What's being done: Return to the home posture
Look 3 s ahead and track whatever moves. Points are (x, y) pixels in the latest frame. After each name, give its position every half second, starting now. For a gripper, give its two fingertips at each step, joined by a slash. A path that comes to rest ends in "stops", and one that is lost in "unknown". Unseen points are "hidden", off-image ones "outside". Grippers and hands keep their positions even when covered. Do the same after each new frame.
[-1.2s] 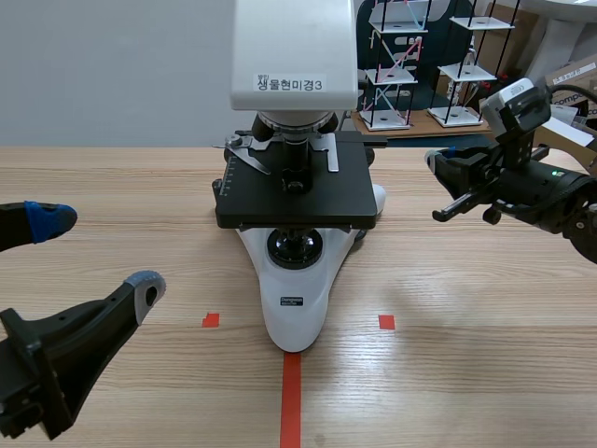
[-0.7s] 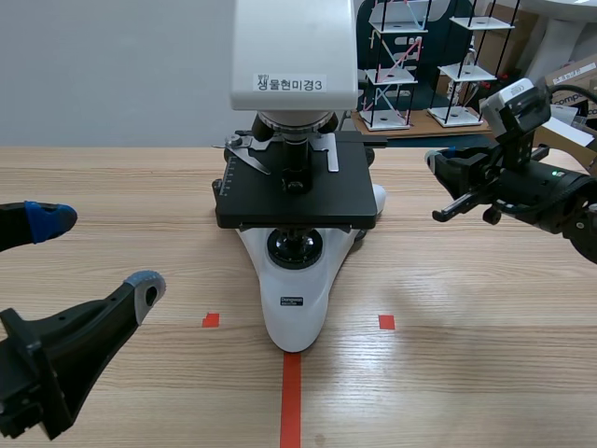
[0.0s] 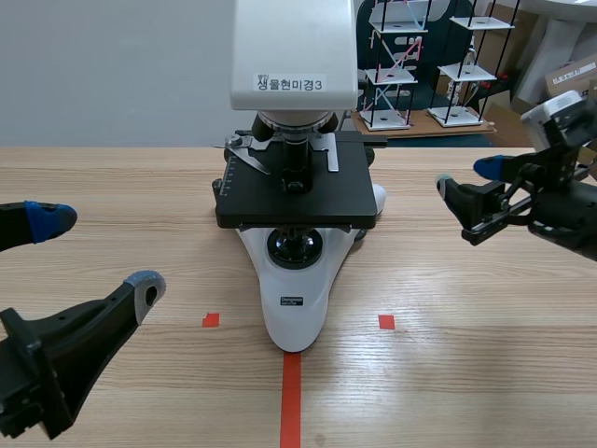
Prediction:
robot's right gripper: (451, 181)/(487, 166) (452, 233)/(526, 183) (470, 283)/(550, 205) stops

